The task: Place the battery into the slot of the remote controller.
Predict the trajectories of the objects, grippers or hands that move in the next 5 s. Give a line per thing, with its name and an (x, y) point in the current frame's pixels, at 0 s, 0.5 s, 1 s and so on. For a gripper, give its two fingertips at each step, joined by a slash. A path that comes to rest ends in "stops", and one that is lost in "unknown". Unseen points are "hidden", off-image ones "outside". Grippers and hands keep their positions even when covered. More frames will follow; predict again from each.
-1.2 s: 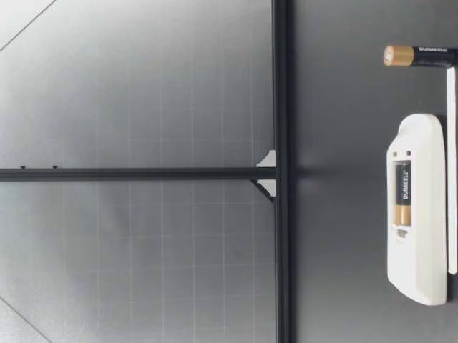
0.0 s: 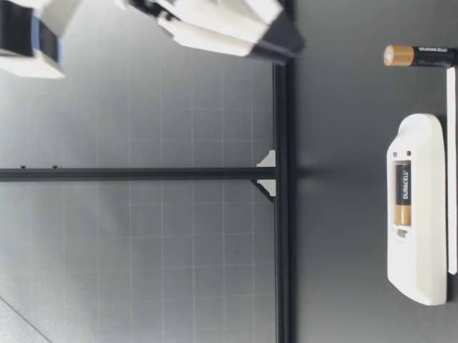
black and copper battery: (421, 56) (421, 56) (421, 56) (421, 56) (364, 97) (294, 148) (351, 174) (369, 180) (386, 186) (399, 188) (403, 185)
robot's left gripper: outside outside outside outside outside (296, 291)/(296, 291) (360, 272)/(360, 272) (382, 275)/(382, 276) stops
robot's right gripper: (268, 41)/(255, 55) (354, 46)/(325, 62) (388, 46)/(353, 61) (383, 56)/(369, 62) (301, 84)/(294, 88) (253, 127)/(249, 127) (315, 153)/(308, 152) (340, 163)/(332, 161) (361, 162)/(352, 160) (382, 164)/(371, 162) (372, 171)/(345, 166)

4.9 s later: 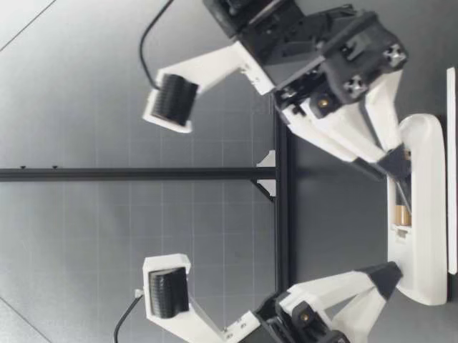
black and copper battery: (403, 185) (403, 185) (404, 185) (404, 186) (406, 189) (408, 191) (408, 191) (409, 191) stops
robot's left gripper: (381, 275)/(381, 275) (381, 274)/(381, 274) (381, 274)/(381, 274) (382, 274)/(382, 274) (382, 274)/(382, 274) (382, 275)/(382, 275) (326, 204)/(326, 204) (377, 179)/(377, 179) (389, 179)/(389, 179) (258, 178)/(258, 178) (190, 240)/(190, 240)
robot's right gripper: (384, 167)/(355, 163) (282, 157)/(299, 138) (318, 120)/(322, 117) (354, 142)/(356, 140) (362, 153)/(364, 151) (372, 142)/(374, 140) (296, 80)/(297, 79) (277, 60)/(279, 58) (270, 66)/(272, 65) (188, 59)/(189, 58) (154, 70)/(155, 71)

